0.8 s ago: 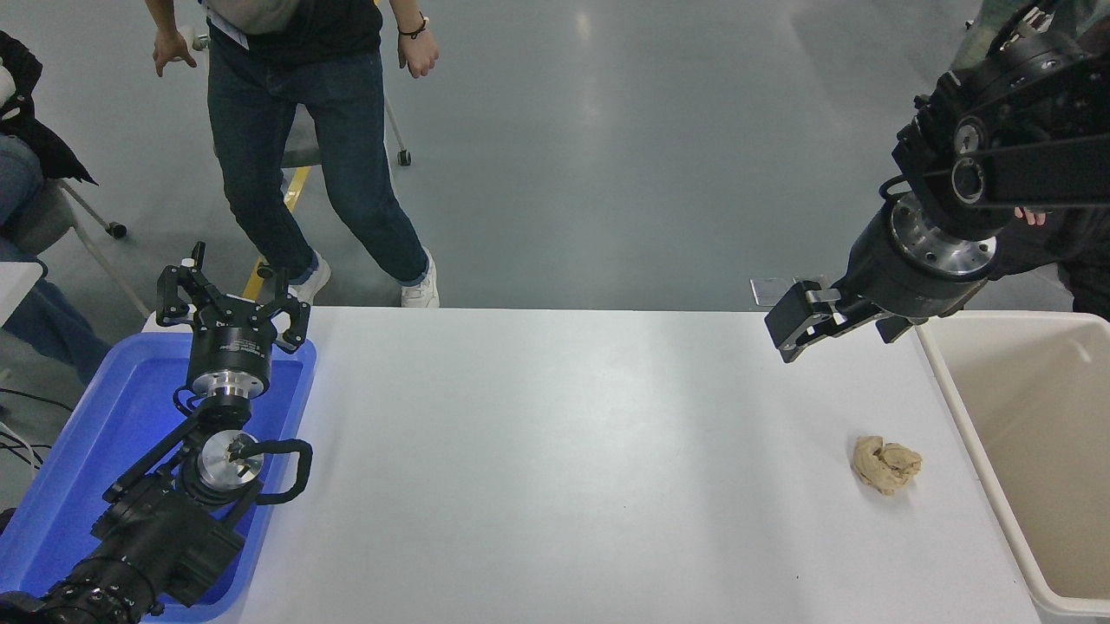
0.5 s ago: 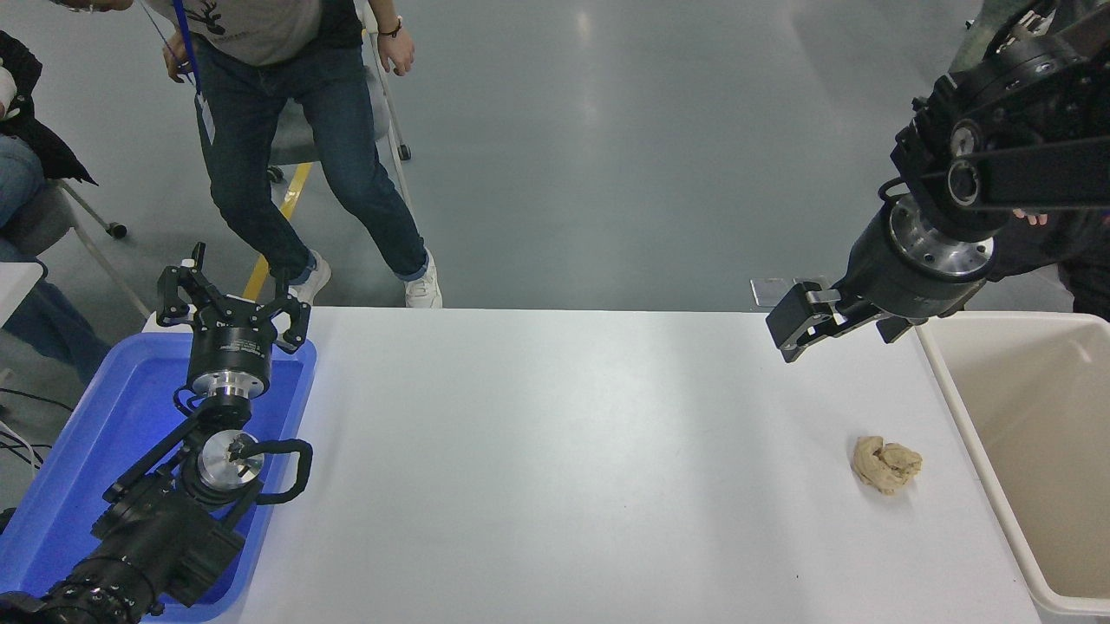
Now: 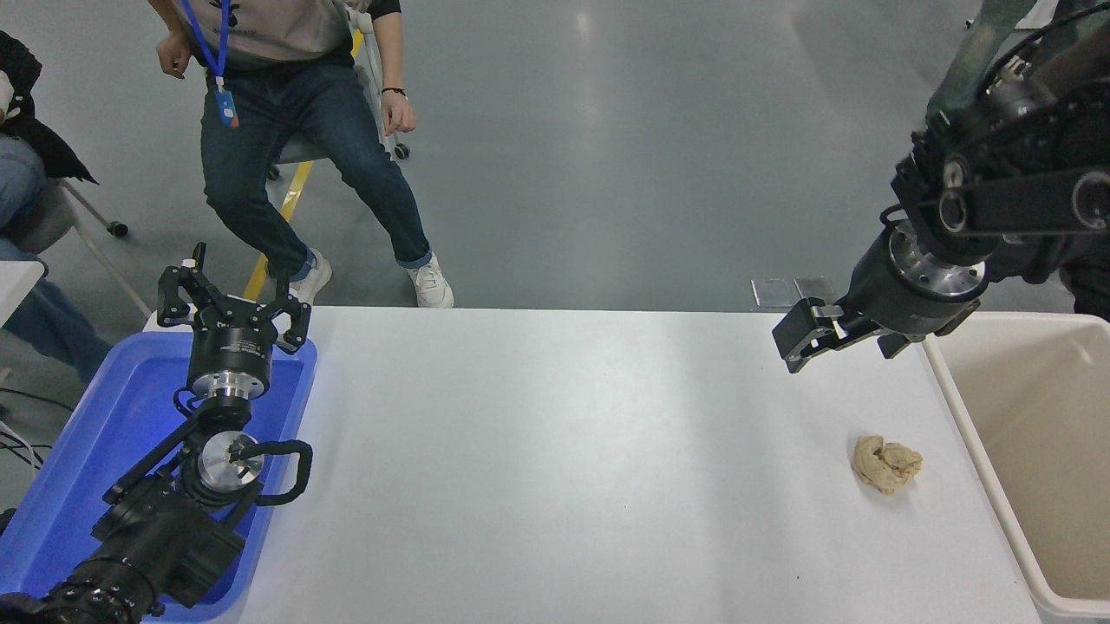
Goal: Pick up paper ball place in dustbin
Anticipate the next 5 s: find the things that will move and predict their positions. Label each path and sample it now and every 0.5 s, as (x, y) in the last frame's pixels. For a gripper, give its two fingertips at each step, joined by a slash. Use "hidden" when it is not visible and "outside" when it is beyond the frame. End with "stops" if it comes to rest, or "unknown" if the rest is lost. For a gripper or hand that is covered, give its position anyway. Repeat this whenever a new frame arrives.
crumpled brown paper ball: (886, 465) (886, 465) (886, 465) (886, 465) (885, 465) (868, 457) (883, 400) (915, 328) (1008, 283) (1089, 284) hidden
robot's right gripper: (794, 360)/(880, 347) (871, 390)/(950, 394) (900, 428)/(972, 444) (872, 430)/(939, 448) (857, 447)/(916, 464) (870, 461)/(870, 461) (882, 424)/(882, 424) (921, 316)/(921, 316) (986, 282)/(986, 282) outside outside

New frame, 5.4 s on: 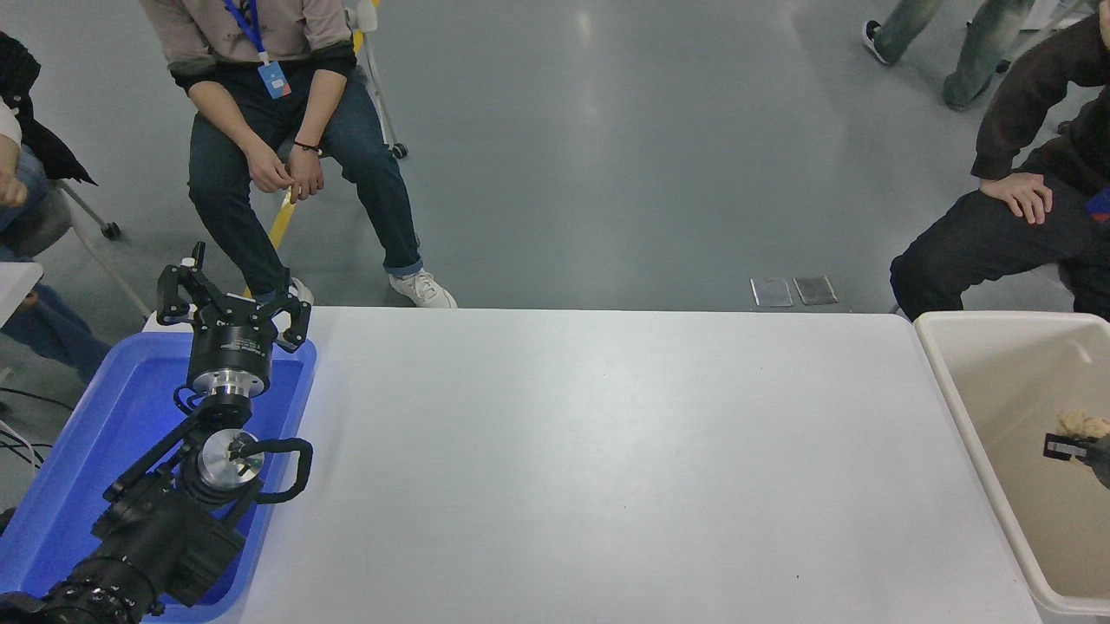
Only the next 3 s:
crumpled brown paper ball: (1082, 433) (1034, 459) hidden hidden hidden hidden hidden
robot's right gripper: (1056, 438)/outside (1020, 439)/(1103, 460) (995, 365)/(1064, 401) (910, 231)/(923, 290) (850, 187)/(820, 253) (894, 230)/(841, 283) (883, 254)/(825, 299)

